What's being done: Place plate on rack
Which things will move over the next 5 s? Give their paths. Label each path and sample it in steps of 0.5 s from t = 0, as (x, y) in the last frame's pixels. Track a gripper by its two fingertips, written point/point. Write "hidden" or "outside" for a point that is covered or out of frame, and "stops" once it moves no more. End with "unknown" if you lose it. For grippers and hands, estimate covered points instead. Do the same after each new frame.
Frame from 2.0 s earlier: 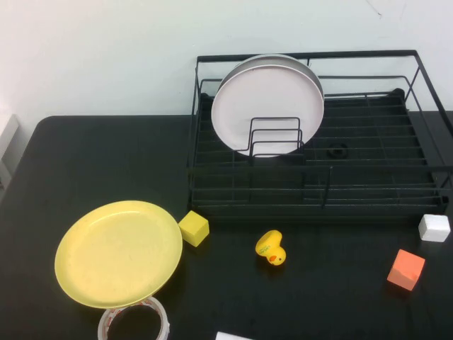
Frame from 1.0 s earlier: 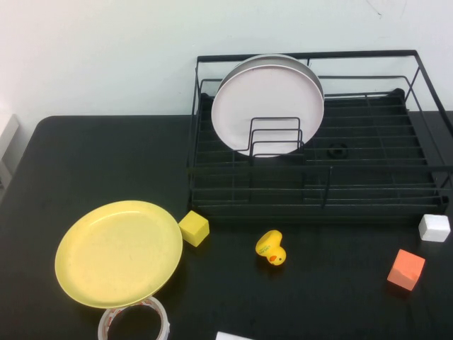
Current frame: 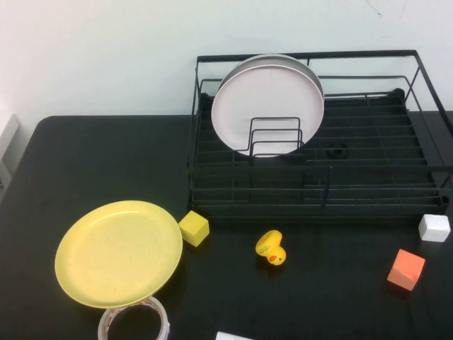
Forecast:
yellow plate: (119, 254) (119, 254) (119, 254) (119, 254) (119, 254) (119, 254) (119, 254) (119, 254) (125, 254) (135, 248) (153, 236)
yellow cube: (193, 228) (193, 228) (193, 228) (193, 228) (193, 228) (193, 228) (193, 228) (193, 228) (198, 229) (205, 230) hidden
robot's left gripper: outside outside outside outside (67, 290)/(91, 321) (102, 290)/(138, 320) (30, 286)/(67, 279) (51, 277)/(81, 263) (75, 278)/(101, 262) (89, 258)/(91, 257) (76, 217)/(77, 217)

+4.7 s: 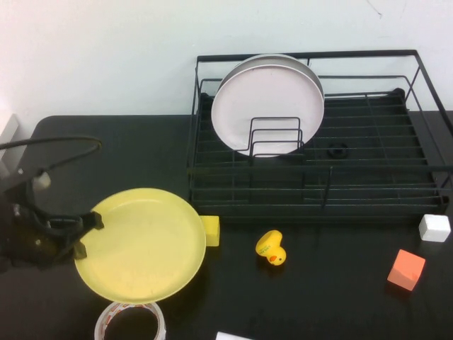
yellow plate: (139, 246) (162, 229) (184, 212) (265, 255) (299, 285) (302, 285) (306, 274) (310, 264) (315, 195) (312, 65) (285, 53)
robot's left gripper: (87, 241)/(87, 241) (77, 213)/(78, 212) (105, 195)/(105, 195) (182, 222)/(183, 222) (217, 242)/(217, 242) (220, 241)/(220, 241) (227, 233)/(227, 233) (223, 236)/(233, 238) (171, 234)/(192, 247) (52, 281)/(52, 282) outside
robot's right gripper: outside outside outside outside outside (395, 231)/(412, 231) (341, 275)/(354, 269) (342, 241)/(345, 240) (344, 174)/(348, 167) (334, 12)/(339, 2) (299, 11)/(301, 3)

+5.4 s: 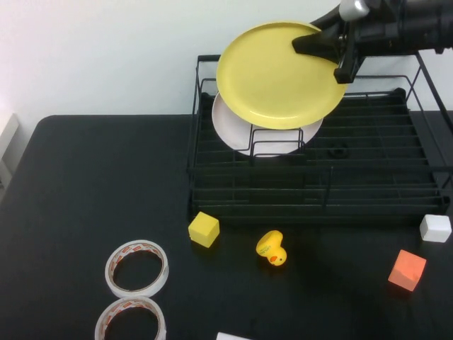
yellow plate: (282, 75) (276, 74) (277, 90) (279, 105) (280, 120) stops
robot's right gripper: (295, 45)/(298, 38) (291, 47)/(294, 40) (289, 58)/(292, 51) (288, 62)/(296, 41) outside (339, 29)/(340, 28) (436, 203)/(437, 201) outside outside outside outside

